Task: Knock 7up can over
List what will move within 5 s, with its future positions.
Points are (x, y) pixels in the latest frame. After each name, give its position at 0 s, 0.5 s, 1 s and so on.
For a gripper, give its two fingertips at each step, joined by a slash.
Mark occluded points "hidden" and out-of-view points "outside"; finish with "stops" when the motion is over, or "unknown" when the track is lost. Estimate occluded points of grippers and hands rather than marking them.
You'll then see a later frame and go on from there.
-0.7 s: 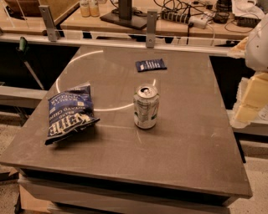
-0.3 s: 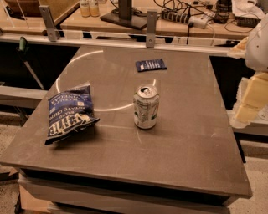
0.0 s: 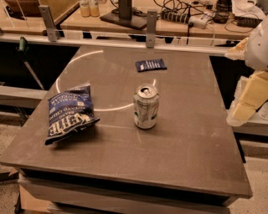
silver 7up can: (146, 107) (146, 107) (146, 107) (146, 107) (146, 107) (146, 107) (146, 107) (144, 108) (140, 102) (138, 93) (139, 95)
robot gripper with yellow fingers: (232, 123)/(227, 55) (225, 128)/(221, 69) (217, 129)/(215, 73) (210, 129)/(209, 72) (198, 130)/(199, 74) (176, 133)/(176, 79) (155, 133)/(156, 85) (136, 127)/(137, 93) (130, 114)/(131, 90) (129, 106)/(130, 83) (131, 109)/(133, 87)

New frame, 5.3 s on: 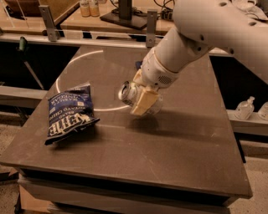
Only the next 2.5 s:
silver 7up can: (141, 98) (149, 98) (153, 98) (155, 98) (153, 99) (153, 98)
robot gripper with yellow fingers: (134, 112)/(135, 91) (144, 113)/(144, 93) (148, 112)/(148, 93) (150, 113)/(150, 89) (152, 116)/(152, 81) (156, 110)/(157, 75)

